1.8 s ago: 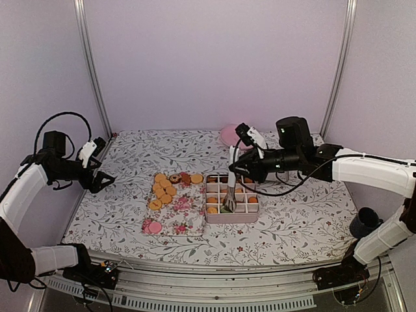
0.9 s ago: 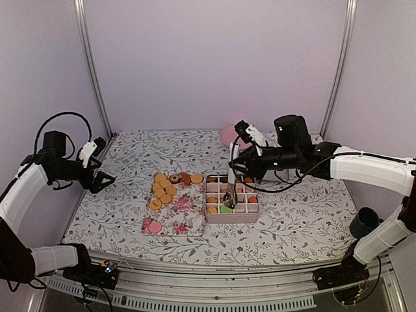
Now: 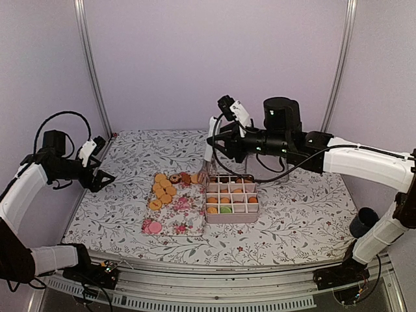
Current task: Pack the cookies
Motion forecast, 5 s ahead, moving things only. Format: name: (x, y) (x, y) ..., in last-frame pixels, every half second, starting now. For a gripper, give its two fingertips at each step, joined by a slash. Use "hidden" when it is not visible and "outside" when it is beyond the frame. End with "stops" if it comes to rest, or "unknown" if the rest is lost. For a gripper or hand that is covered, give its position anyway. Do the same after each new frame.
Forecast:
white-handled metal tongs: (209, 153) (179, 174) (165, 174) (128, 190) (122, 192) (122, 192) (123, 193) (126, 195) (130, 175) (144, 162) (153, 165)
robot's left gripper: (101, 164)/(114, 179) (101, 174)/(115, 188) (101, 176)/(115, 191) (111, 173)/(125, 186) (105, 175)/(119, 182) (106, 188)/(116, 194) (108, 198)/(113, 201) (112, 203)/(113, 203) (114, 193)/(114, 193) (135, 170)/(135, 170) (143, 178)/(143, 179)
robot's right gripper: (208, 142)/(214, 135) (165, 157)/(174, 149) (161, 153)/(167, 148) (168, 165)/(173, 161) (179, 179)/(187, 173) (175, 169)/(199, 158) (172, 167)/(195, 157) (173, 169)/(195, 159) (171, 167)/(192, 159) (167, 162)/(175, 154) (165, 157)/(166, 147)

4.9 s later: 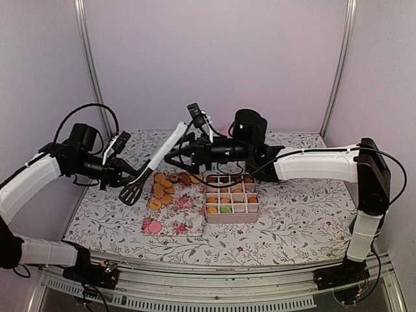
white-handled metal tongs: (152, 164) (156, 166) (160, 168) (164, 169) (167, 173) (168, 178) (172, 177) (177, 168) (177, 170) (176, 175) (174, 174)
robot's left gripper: (143, 178)/(143, 178) (143, 179)/(143, 179) (144, 181)/(144, 181) (134, 170)/(139, 179) (96, 161)/(109, 168) (97, 165)/(110, 173) stops
robot's right gripper: (166, 159)/(168, 148) (160, 156)/(159, 149) (158, 154)/(157, 151) (159, 159)/(161, 156) (167, 159)/(173, 155) (164, 171)/(172, 165) (165, 174)/(172, 169) (167, 167)/(173, 163) (174, 151)/(179, 148) (169, 166)/(173, 164) (167, 168)/(175, 164)

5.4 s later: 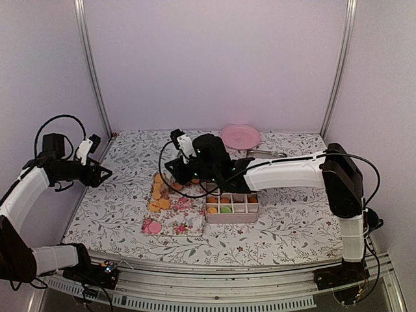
white-handled metal tongs: (172, 173) (170, 178) (169, 183) (172, 181) (193, 176) (233, 174) (245, 179) (247, 184) (232, 173) (211, 165) (175, 169)
round orange cookie: (164, 203) (165, 203) (165, 206) (168, 207) (189, 203) (226, 198) (239, 198) (239, 205) (239, 208) stops
robot's right gripper: (166, 166)/(173, 162) (163, 168)/(170, 164) (163, 175)/(170, 171) (168, 173)/(172, 171) (189, 155)/(193, 153) (230, 164)/(235, 161) (237, 170)/(242, 167) (236, 175)/(241, 171) (236, 173)/(243, 167) (203, 153)/(210, 147) (165, 161)/(172, 156)

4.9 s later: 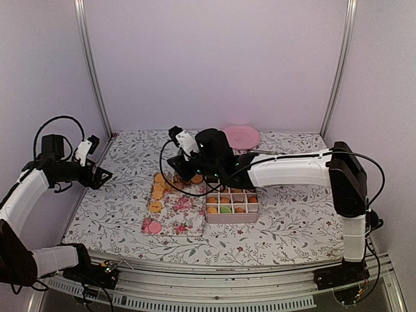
white-handled metal tongs: (177, 168) (165, 174) (164, 176) (168, 175) (207, 175) (253, 180) (261, 186) (261, 187) (262, 184) (280, 199) (303, 221)
round orange cookie: (157, 194) (157, 194) (157, 194) (160, 195) (196, 195) (242, 199) (254, 205) (253, 208) stops
robot's right gripper: (169, 160)/(176, 155) (158, 165)/(165, 160) (157, 166)/(161, 163) (159, 167)/(163, 164) (197, 154)/(201, 150) (255, 172)/(260, 168) (257, 176)/(263, 172) (256, 177)/(262, 172) (251, 166)/(260, 159) (209, 144)/(209, 144) (217, 156)/(226, 152)

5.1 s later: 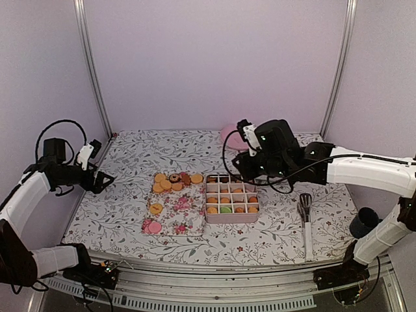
white-handled metal tongs: (306, 224) (306, 224) (306, 224) (303, 216) (255, 190) (177, 184) (177, 196) stops
robot's left gripper: (97, 168)/(113, 179) (98, 169)/(113, 180) (98, 169)/(114, 180) (98, 169)/(113, 180) (97, 170)/(113, 180) (97, 171)/(113, 182) (97, 169)/(113, 180) (98, 170)/(113, 181) (99, 170)/(114, 181) (99, 169)/(114, 181) (109, 172)/(123, 185)
robot's right gripper: (234, 161)/(242, 158) (295, 199)/(313, 203) (300, 222)/(312, 225) (302, 217)/(307, 218) (247, 162)/(252, 164) (170, 185)/(174, 186) (171, 189)/(185, 192) (224, 137)/(239, 143) (284, 167)/(295, 170) (286, 179)/(293, 180) (289, 179)/(290, 179)

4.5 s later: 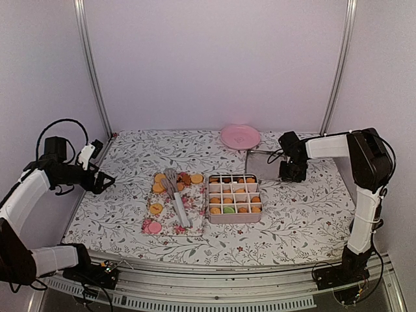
square tin lid with rabbit picture: (268, 166) (270, 167) (271, 148) (236, 134) (193, 133) (175, 132) (169, 133) (163, 144) (161, 162) (170, 170) (203, 175)
robot's left gripper: (99, 169)/(114, 181) (110, 172)/(124, 186) (124, 156)/(136, 170) (149, 139)/(156, 149) (157, 139)/(160, 142) (156, 137)/(156, 137) (152, 139)/(153, 139) (138, 142)/(138, 145) (138, 159)/(138, 161) (144, 164)/(145, 164) (153, 160)/(154, 177)
robot's right gripper: (286, 179)/(293, 180) (290, 179)/(290, 179) (303, 167)/(303, 168) (264, 152)/(264, 152) (222, 148)/(222, 148) (207, 151)/(208, 152) (193, 147)/(212, 149) (227, 129)/(239, 141) (202, 144)/(213, 157) (191, 156)/(195, 165) (216, 167)/(217, 169)

